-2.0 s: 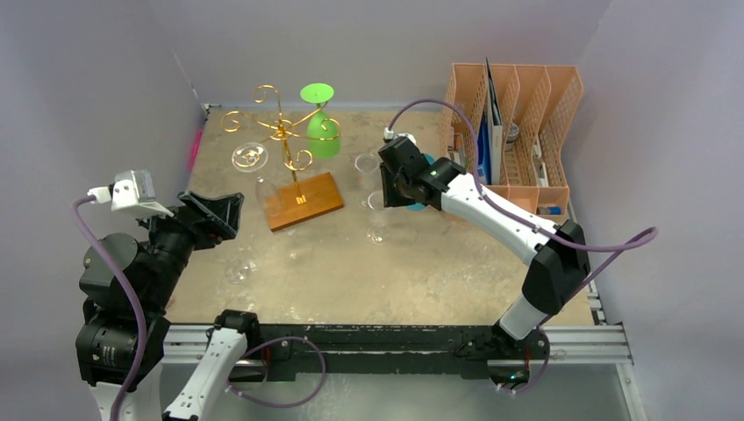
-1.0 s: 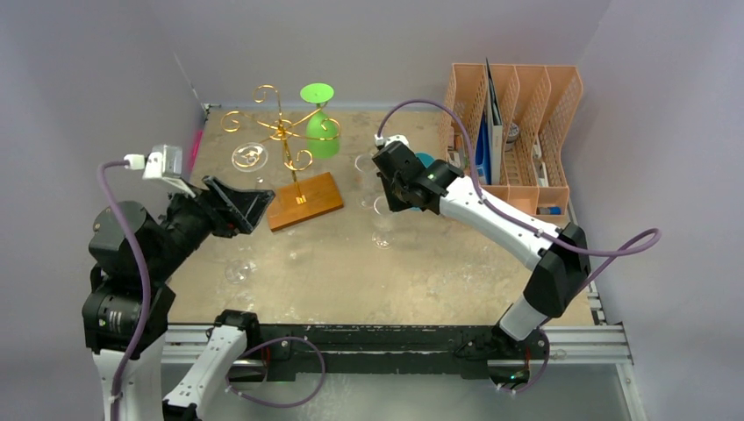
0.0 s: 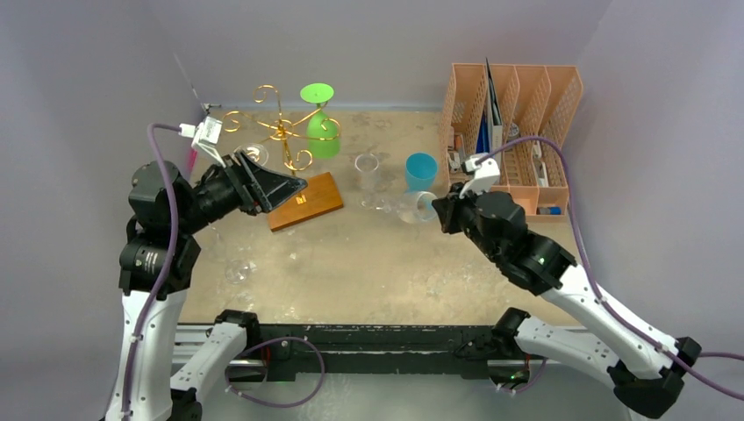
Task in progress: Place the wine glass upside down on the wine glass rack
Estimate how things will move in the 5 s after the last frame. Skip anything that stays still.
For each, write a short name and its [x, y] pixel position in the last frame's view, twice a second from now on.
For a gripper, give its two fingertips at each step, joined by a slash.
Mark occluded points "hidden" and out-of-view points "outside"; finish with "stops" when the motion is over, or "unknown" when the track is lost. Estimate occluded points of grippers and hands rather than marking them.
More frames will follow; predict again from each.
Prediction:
clear wine glass: [403, 207] [415, 186] [416, 172] [413, 161] [406, 148] [405, 154] [380, 170] [360, 211] [323, 213] [273, 172] [234, 142]
robot's left gripper: [292, 181]/[305, 180] [343, 184]/[359, 181] [381, 166]/[390, 153] [405, 152]/[409, 143] [401, 132]/[401, 131] [401, 134]/[402, 133] [379, 152]/[381, 152] [365, 215]/[365, 217] [330, 213]/[331, 214] [283, 153]/[285, 154] [234, 116]/[237, 116]
robot's right gripper: [435, 200]/[435, 200] [449, 185]/[449, 185] [454, 169]/[454, 169] [449, 163]/[449, 163] [443, 161]/[443, 161] [426, 177]/[445, 163] [441, 207]/[460, 186] [392, 223]/[401, 196] [371, 212]/[381, 189] stops

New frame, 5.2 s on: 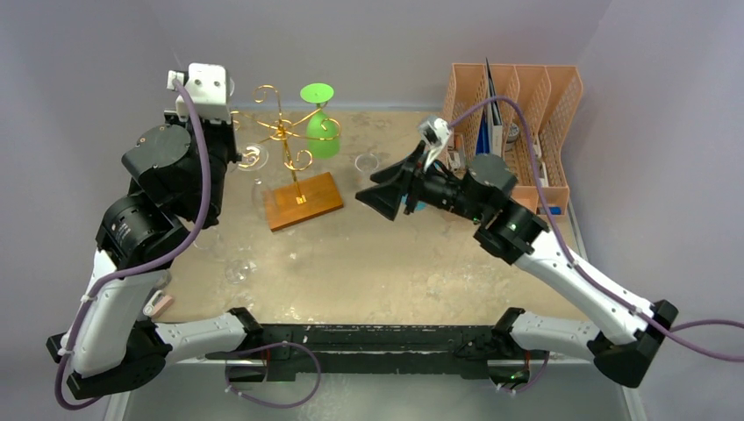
clear wine glass: [216, 128] [258, 157] [290, 178] [293, 182] [302, 181] [330, 164] [351, 134] [337, 123] [323, 130] [329, 133] [340, 133]
robot's left gripper: [215, 110]/[218, 110] [263, 148]/[265, 149] [293, 171]/[295, 173] [295, 172]/[297, 174] [281, 168]/[304, 188] [256, 189]/[285, 214] [244, 187]/[277, 204] [237, 187]/[271, 203] stops
robot's right gripper: [357, 193]/[370, 177] [319, 136]/[326, 140] [300, 129]/[304, 140] [302, 148]/[303, 150] [305, 151]/[305, 151] [336, 146]/[336, 146] [352, 115]/[352, 115] [331, 107]/[331, 107] [320, 107]/[320, 107] [325, 118]/[325, 118] [336, 112]/[336, 112]

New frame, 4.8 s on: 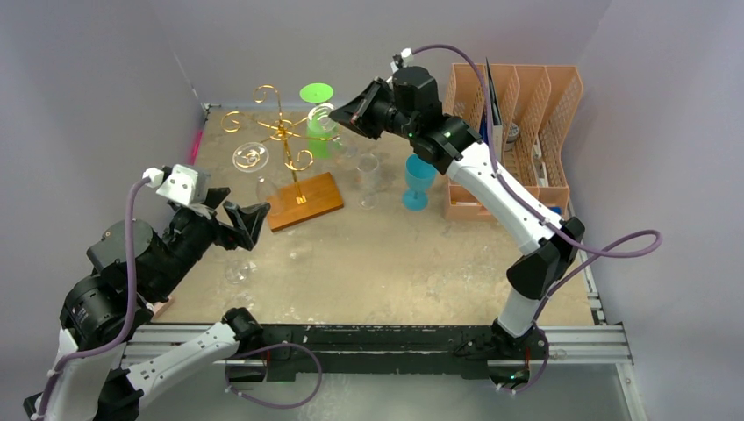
clear wine glass: [339, 133] [341, 134] [343, 136] [340, 139] [338, 140] [337, 141] [337, 141] [339, 141] [340, 141] [339, 143] [331, 145]
robot's right gripper: [333, 115]/[333, 115] [337, 111]/[337, 111] [335, 114]/[336, 114] [332, 109]/[343, 117] [345, 106]/[360, 116] [377, 139]/[395, 147] [375, 161]/[391, 163] [375, 165]/[387, 166] [381, 166]/[387, 166] [385, 173]/[391, 172] [387, 174]/[393, 174]

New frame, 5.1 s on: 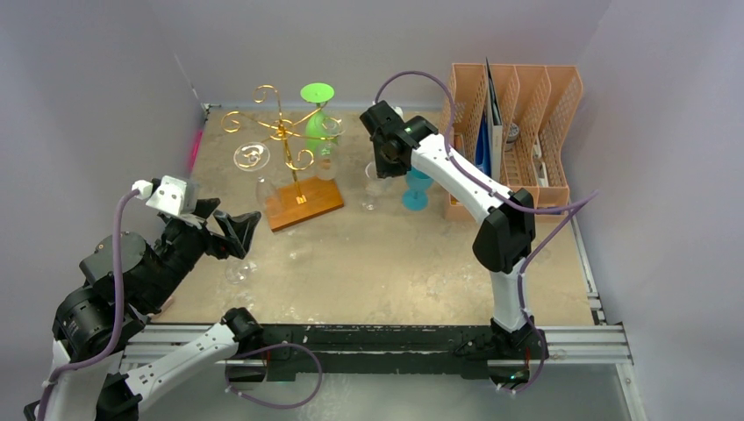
tall clear wine glass: [374, 185] [373, 190] [378, 195] [399, 197] [419, 176] [438, 163] [437, 150] [431, 144] [432, 140] [433, 135] [423, 127]
robot's left gripper: [223, 198]/[259, 211] [223, 199]/[259, 211] [225, 200]/[267, 214] [284, 182]/[315, 202] [324, 171]/[341, 165] [383, 154]/[395, 137] [409, 133]/[413, 121] [406, 133]/[412, 117] [418, 125]/[423, 115] [424, 119]/[425, 117] [426, 111]/[427, 110]
robot's right gripper: [386, 175]/[393, 174] [389, 182]/[390, 181] [396, 191]/[398, 191] [422, 190]/[424, 189] [444, 179]/[446, 178] [464, 167]/[466, 166] [463, 155]/[465, 154] [458, 148]/[460, 147] [459, 145]/[461, 145] [459, 145]/[462, 144] [452, 156]/[471, 150]

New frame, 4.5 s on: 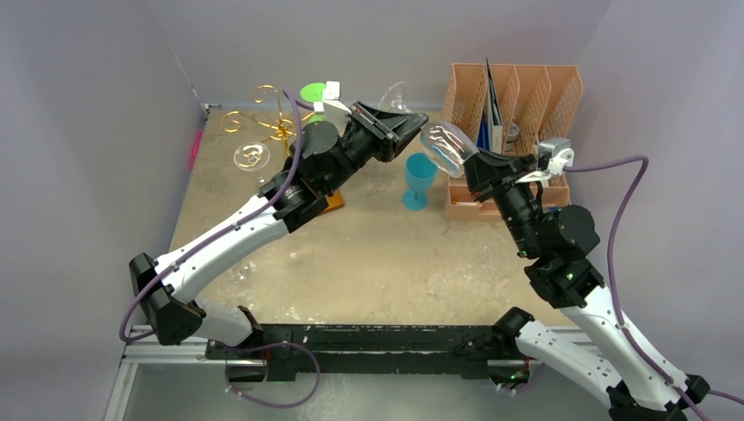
tall clear wine glass: [434, 135] [423, 127] [383, 108] [312, 79] hidden [203, 128] [213, 133] [228, 141] [239, 144] [243, 145] [246, 144]
robot's left gripper: [424, 119]/[425, 117] [426, 111]/[427, 110] [391, 90]/[393, 92] [288, 65]/[292, 66] [191, 83]/[195, 83] [201, 132]/[205, 132] [220, 137]/[223, 138] [230, 136]/[232, 136] [241, 147]/[244, 148] [246, 144]/[248, 146] [247, 140]/[249, 142]
robot's right gripper: [460, 145]/[462, 144] [452, 156]/[471, 149] [456, 169]/[479, 160] [441, 172]/[464, 163] [437, 172]/[460, 164] [404, 160]/[425, 153] [360, 151]/[375, 147] [331, 137]/[346, 134] stops

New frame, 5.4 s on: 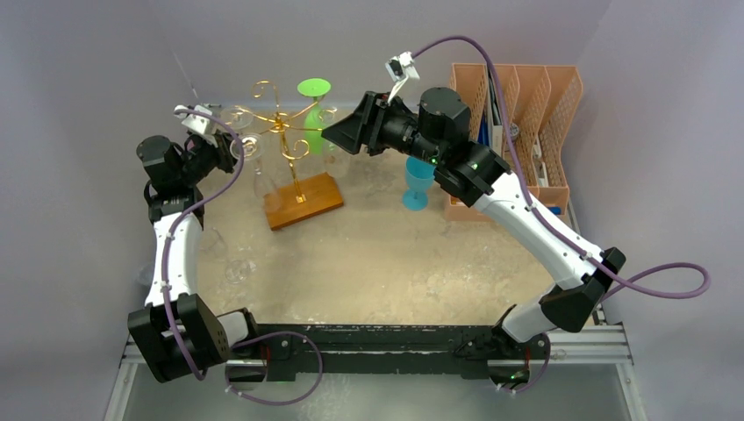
robot's left gripper: [244, 136]/[246, 137] [247, 140]/[249, 141] [251, 144]/[253, 145] [253, 143]/[255, 144] [242, 135]/[245, 136] [235, 139]/[238, 139] [242, 144]/[245, 145] [230, 157]/[246, 159] [197, 179]/[216, 173] [192, 209]/[209, 199] [214, 232]/[223, 227]
robot's right gripper: [324, 132]/[339, 129] [321, 134]/[336, 131] [309, 150]/[326, 144] [300, 152]/[319, 144] [297, 152]/[315, 144] [296, 151]/[315, 142] [297, 148]/[316, 139] [302, 151]/[321, 142] [328, 166]/[347, 156] [352, 186]/[371, 174] [352, 200]/[371, 189]

